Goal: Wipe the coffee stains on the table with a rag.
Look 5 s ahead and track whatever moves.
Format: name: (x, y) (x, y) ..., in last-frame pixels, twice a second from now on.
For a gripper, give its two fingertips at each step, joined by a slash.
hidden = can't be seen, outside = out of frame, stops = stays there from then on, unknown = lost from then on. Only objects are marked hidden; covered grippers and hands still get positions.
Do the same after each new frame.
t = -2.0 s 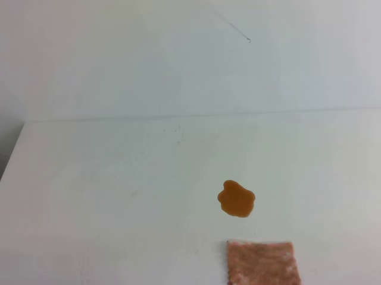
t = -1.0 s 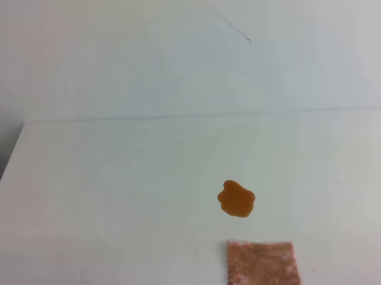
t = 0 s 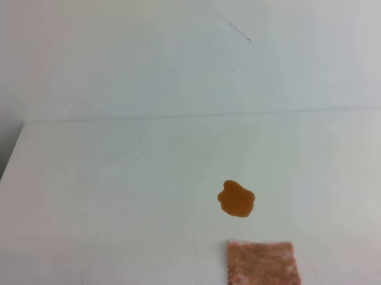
pinkish-brown rag: (263, 265) (263, 265) (263, 265) (263, 265) (263, 265) (263, 265) (263, 265) (263, 265) (259, 267) (257, 268) (270, 244)
black robot gripper: outside outside outside outside outside outside outside (281, 271)/(273, 253) (260, 275)/(252, 261) (253, 284)/(246, 271) (264, 256)/(259, 250)

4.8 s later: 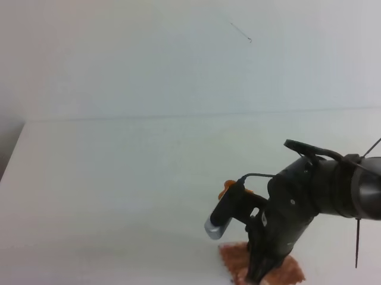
pinkish-brown rag: (261, 267) (283, 210) (276, 177) (203, 207) (192, 219) (199, 224) (218, 223) (282, 199) (305, 192) (217, 218) (260, 186)
black robot gripper: (253, 283)/(248, 276) (281, 215)/(276, 210) (278, 177)/(273, 172) (206, 207)/(201, 202) (195, 220)/(189, 215) (201, 225)/(196, 220) (220, 224)/(214, 220) (285, 200)/(281, 196) (309, 193)/(305, 189) (221, 217)/(216, 213) (263, 185)/(257, 181)

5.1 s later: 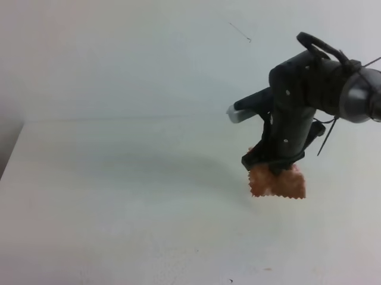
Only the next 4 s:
pinkish-brown rag: (276, 177) (291, 191) stops
black robot gripper: (279, 176)/(273, 172) (279, 172)/(287, 162) (345, 75)/(333, 72) outside outside outside outside outside outside

